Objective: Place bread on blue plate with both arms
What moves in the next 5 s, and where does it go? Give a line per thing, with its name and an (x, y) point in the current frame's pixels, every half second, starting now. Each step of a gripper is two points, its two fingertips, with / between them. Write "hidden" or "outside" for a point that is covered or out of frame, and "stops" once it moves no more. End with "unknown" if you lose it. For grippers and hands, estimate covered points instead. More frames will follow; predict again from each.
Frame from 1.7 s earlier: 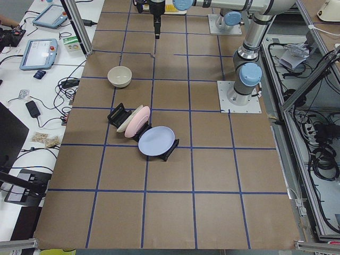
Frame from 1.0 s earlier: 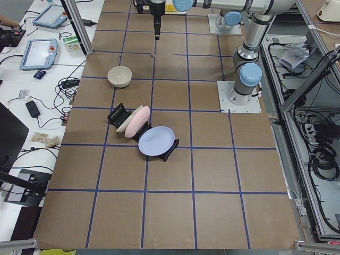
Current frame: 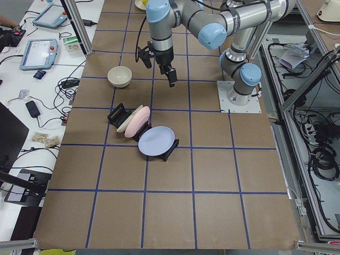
blue plate: (157, 141) (157, 141) (157, 141) (157, 141) (157, 140) (159, 137) (161, 134) (165, 124) (173, 93) (161, 68) (155, 53)
robot's left gripper: (172, 87)/(164, 76) (176, 133)/(166, 120) (174, 151)/(164, 138) (170, 157)/(161, 144) (168, 157)/(161, 147) (164, 154)/(162, 151) (162, 152)/(162, 152) (172, 138)/(172, 138) (178, 104)/(178, 104) (160, 73)/(160, 73) (155, 63)/(155, 63)
robot's right gripper: outside outside outside (165, 2)/outside (167, 7)/(167, 2) (169, 11)/(168, 6) (170, 11)/(170, 9) (169, 5)/(169, 4) outside outside (160, 0)/outside

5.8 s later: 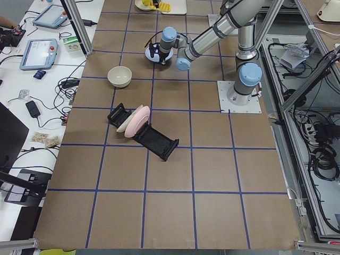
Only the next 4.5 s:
yellow ridged bread: (160, 6) (159, 20) (159, 33) (159, 43) (160, 49) (161, 53) stops
robot's left gripper: (160, 63)/(160, 63) (161, 65)/(160, 57) (156, 66)/(155, 54) (154, 55)/(154, 43) (157, 46)/(157, 35) (159, 42)/(160, 31) stops
robot's right gripper: (158, 10)/(158, 9) (157, 21)/(157, 20) (155, 35)/(155, 34) (157, 47)/(157, 46) (159, 54)/(159, 53) (159, 56)/(159, 52) (159, 54)/(158, 48) (157, 38)/(158, 32) (155, 11)/(157, 4) outside

